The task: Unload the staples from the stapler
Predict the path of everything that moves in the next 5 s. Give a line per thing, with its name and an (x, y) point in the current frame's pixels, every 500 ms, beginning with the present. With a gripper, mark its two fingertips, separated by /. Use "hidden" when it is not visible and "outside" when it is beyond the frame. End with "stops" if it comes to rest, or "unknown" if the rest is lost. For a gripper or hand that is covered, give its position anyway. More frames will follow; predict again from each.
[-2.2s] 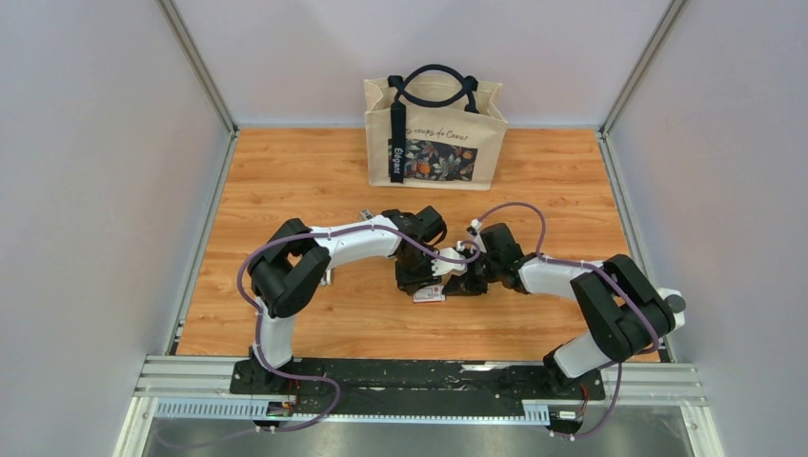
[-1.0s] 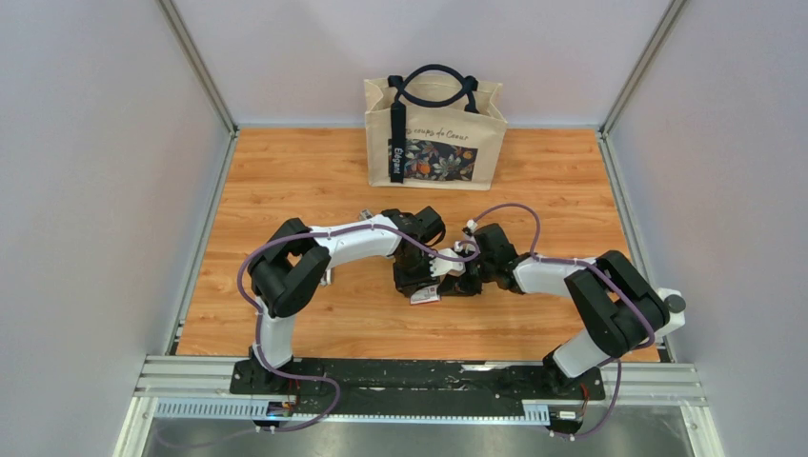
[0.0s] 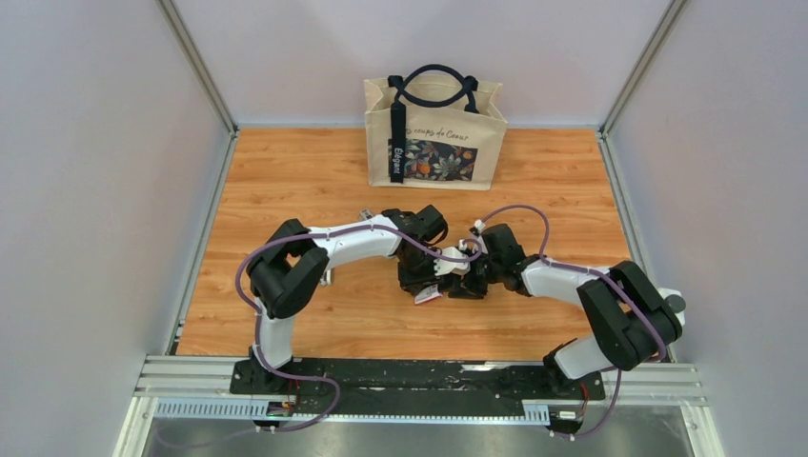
small white and red staple box: (427, 294) (430, 296) (437, 296) (447, 293) (447, 293) (447, 293) hidden (449, 289) (447, 289) stops
robot's left gripper: (416, 287)/(416, 295) (424, 289)/(424, 296) (426, 297)/(427, 302) (419, 300)/(420, 305) (430, 282)/(430, 307) (444, 282)/(442, 307) (444, 283)/(444, 301) (443, 283)/(443, 300) (442, 284)/(442, 297) (437, 280)/(437, 300) (416, 285)/(418, 311)
robot's right gripper: (436, 290)/(449, 295) (438, 292)/(451, 297) (442, 291)/(458, 298) (458, 291)/(473, 298) (452, 290)/(465, 297) (449, 289)/(461, 297) (447, 288)/(460, 296) (455, 287)/(470, 296) (457, 286)/(473, 295) (466, 280)/(482, 291) (465, 277)/(484, 289)

